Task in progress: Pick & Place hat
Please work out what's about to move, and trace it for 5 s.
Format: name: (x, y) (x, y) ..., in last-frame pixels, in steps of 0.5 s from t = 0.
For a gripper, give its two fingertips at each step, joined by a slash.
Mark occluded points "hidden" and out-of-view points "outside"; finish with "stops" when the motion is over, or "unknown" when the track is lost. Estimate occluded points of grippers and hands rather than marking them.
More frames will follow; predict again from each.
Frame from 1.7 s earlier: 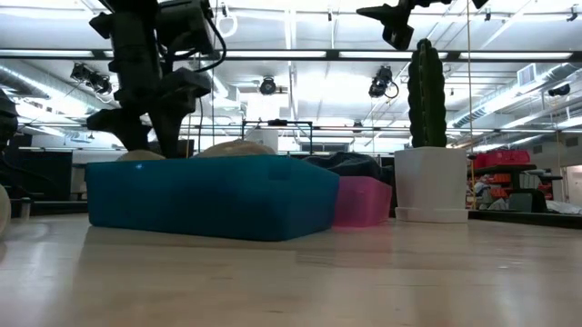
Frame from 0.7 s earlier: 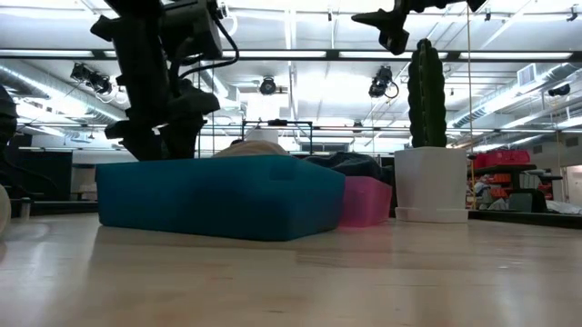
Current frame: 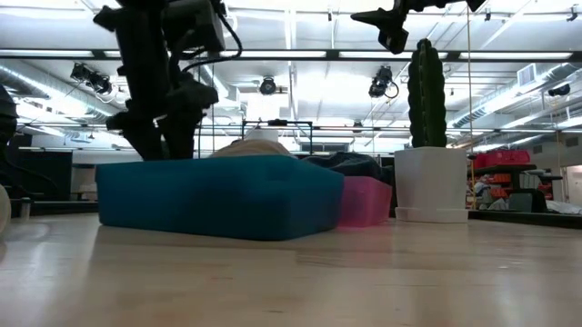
beige cap: (3, 210) (3, 210) (3, 210) (3, 210) (3, 210) (3, 196) (4, 183) (14, 81) (123, 13) hidden hidden
robot's left gripper: (163, 173)/(186, 169) (163, 142)/(184, 138) (176, 51)/(182, 18) (27, 60)/(4, 26) outside outside outside outside outside outside outside
robot's right gripper: outside/(352, 15) outside/(353, 15) outside/(353, 14) outside/(358, 12) outside/(358, 11) outside/(356, 13) outside/(356, 12) outside/(356, 12) outside/(357, 13) outside/(358, 12) outside

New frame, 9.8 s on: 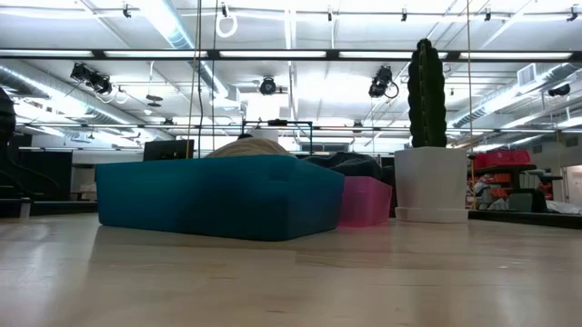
beige cap: hidden hidden hidden hidden hidden (266, 35) (230, 43) (194, 51) (168, 69) (173, 95) (197, 101)
robot's left gripper: outside outside outside outside outside outside outside outside outside (151, 21)/(151, 20) (185, 26)/(186, 25)

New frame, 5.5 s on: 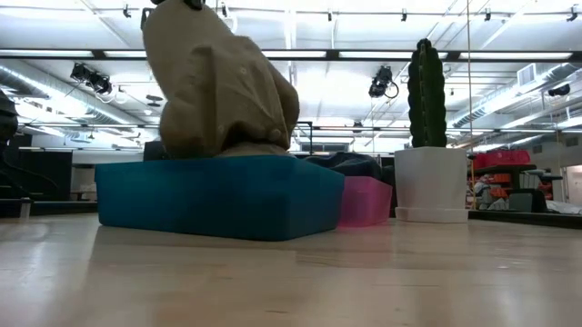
beige cap: (218, 91) (209, 129) (248, 131) (256, 124) (260, 139) (261, 152) (259, 158) (257, 159) (248, 152) (237, 144) (244, 152)
teal plastic bin: (220, 197) (222, 197) (258, 199) (258, 199) (258, 199) (258, 199) (258, 199) (258, 199) (253, 199) (247, 197) (254, 198)
robot's left gripper: (196, 11)/(197, 9) (192, 76)/(192, 75) (216, 67)/(216, 66) (221, 60)/(222, 59) (230, 94)/(230, 94) (233, 121)/(234, 120) (225, 137)/(226, 136) (214, 144)/(215, 143) (204, 122)/(205, 120) (195, 97)/(196, 95) (194, 141)/(195, 140)

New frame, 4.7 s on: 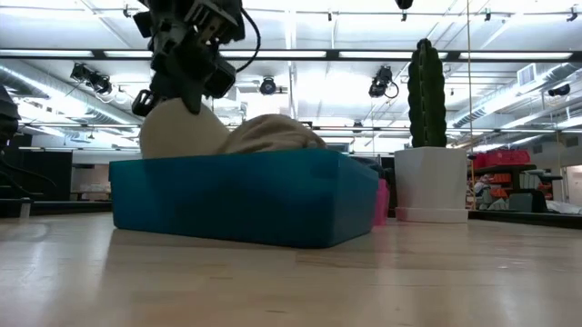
beige cap: (233, 144) (251, 158) (264, 165) stops
teal plastic bin: (245, 197) (260, 198) (266, 199) stops
robot's left gripper: (187, 113)/(188, 112) (206, 149)/(207, 148) (180, 169)/(196, 162) (180, 154)/(202, 139) (229, 68)/(233, 59) (250, 60)/(250, 60) (215, 31)/(215, 31) (177, 26)/(177, 26) (156, 19)/(156, 19) (153, 34)/(153, 34) (156, 60)/(156, 60)
robot's right gripper: outside outside outside outside outside outside outside outside outside outside/(366, 2) outside/(366, 3)

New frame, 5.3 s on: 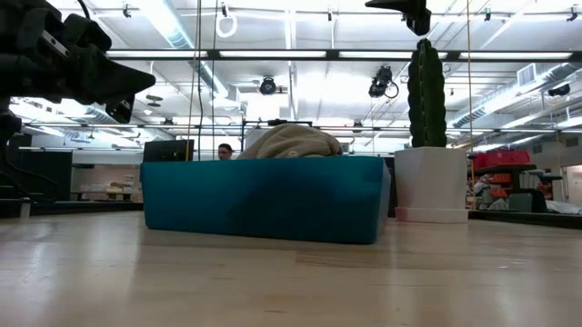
robot's right gripper: outside/(366, 3) outside/(375, 6) (416, 10)/(416, 10) outside outside outside outside outside (482, 32)/(482, 32) (476, 78)/(476, 78) (474, 78)/(473, 79)

